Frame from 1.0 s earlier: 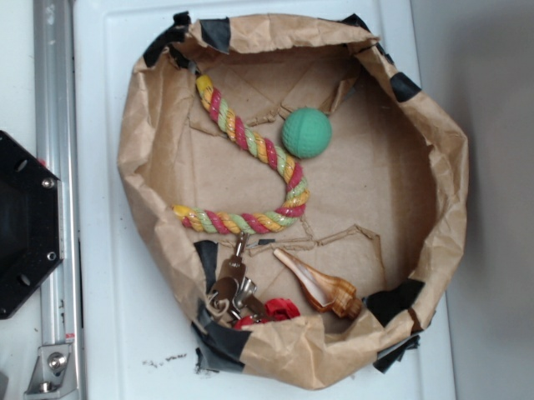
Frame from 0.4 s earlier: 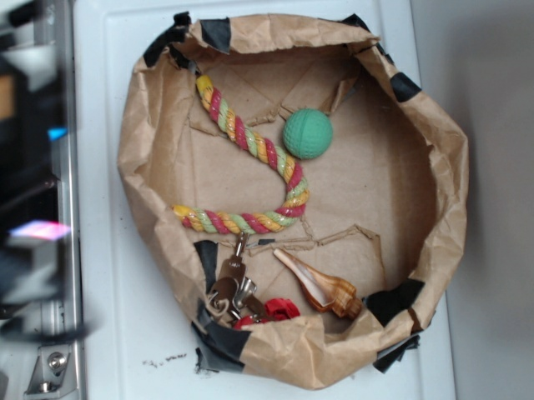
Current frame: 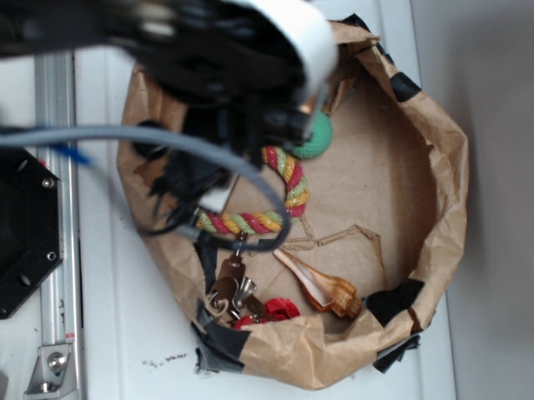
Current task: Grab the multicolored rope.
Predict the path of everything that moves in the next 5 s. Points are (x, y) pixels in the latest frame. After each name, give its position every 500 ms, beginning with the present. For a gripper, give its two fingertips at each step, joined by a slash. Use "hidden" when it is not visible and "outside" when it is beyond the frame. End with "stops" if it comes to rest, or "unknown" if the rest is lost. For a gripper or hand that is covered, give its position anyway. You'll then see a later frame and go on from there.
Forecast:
multicolored rope: (249, 171) (249, 171) (249, 171) (254, 165) (254, 162) (251, 162) (238, 170) (239, 171) (252, 173) (254, 163) (255, 159)
green ball: (307, 133) (307, 133) hidden hidden hidden hidden (282, 113) hidden hidden hidden hidden
robot's right gripper: (252, 83)/(215, 189) (278, 85)/(225, 160) (287, 89)/(237, 158) (302, 82)/(255, 135) (293, 86)/(259, 125) (272, 80)/(252, 114) (233, 92)/(223, 122) (226, 102)/(223, 135) (244, 107)/(241, 154) (243, 92)/(233, 170) (241, 112)/(239, 150)

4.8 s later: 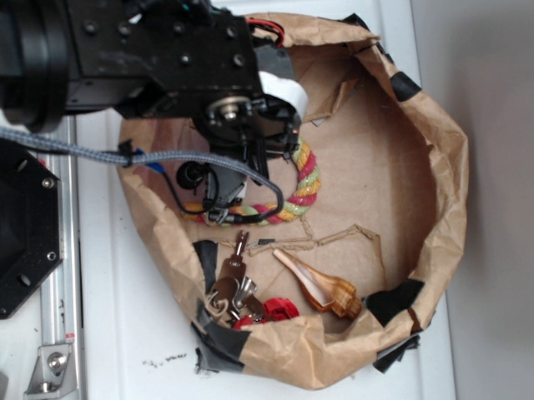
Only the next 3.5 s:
multicolored rope: (255, 159) (255, 159) (255, 161) (257, 164) (259, 167) stops
robot's right gripper: (241, 108)/(236, 159) (244, 107)/(240, 153) (262, 87)/(248, 161) (303, 73)/(270, 146) (315, 109)/(280, 171) (310, 132)/(283, 179) (299, 136)/(286, 168) (287, 134)/(277, 165)

